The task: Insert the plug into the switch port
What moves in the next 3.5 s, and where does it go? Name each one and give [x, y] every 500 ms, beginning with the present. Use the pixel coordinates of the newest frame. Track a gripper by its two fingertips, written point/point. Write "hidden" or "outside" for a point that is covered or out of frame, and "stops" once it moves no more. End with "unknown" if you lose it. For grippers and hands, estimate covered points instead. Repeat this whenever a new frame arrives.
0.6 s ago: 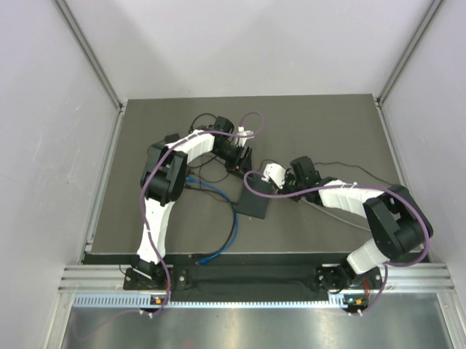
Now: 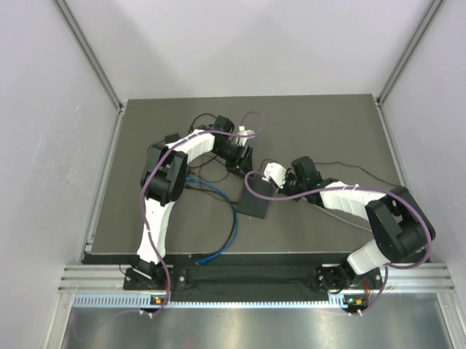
black network switch: [255, 196] [254, 196] [254, 197] [254, 197] [253, 196] [249, 195] [246, 193] [244, 192]
grey cable with plug: [337, 217] [337, 217] [336, 216] [336, 216] [335, 215] [331, 214] [327, 212] [325, 211]
robot's left gripper: [247, 178]/[255, 179] [248, 178]/[255, 178] [249, 179]/[253, 179] [249, 180]/[252, 179] [243, 178]/[249, 176] [225, 163]/[234, 160] [186, 127]/[202, 126] [155, 171]/[177, 172]
robot's right gripper: [285, 190]/[285, 190] [283, 190]/[283, 190] [284, 190]/[284, 190] [282, 190]/[282, 190] [278, 188]/[278, 188] [273, 179]/[276, 173] [292, 162]/[309, 143] [294, 178]/[314, 167]

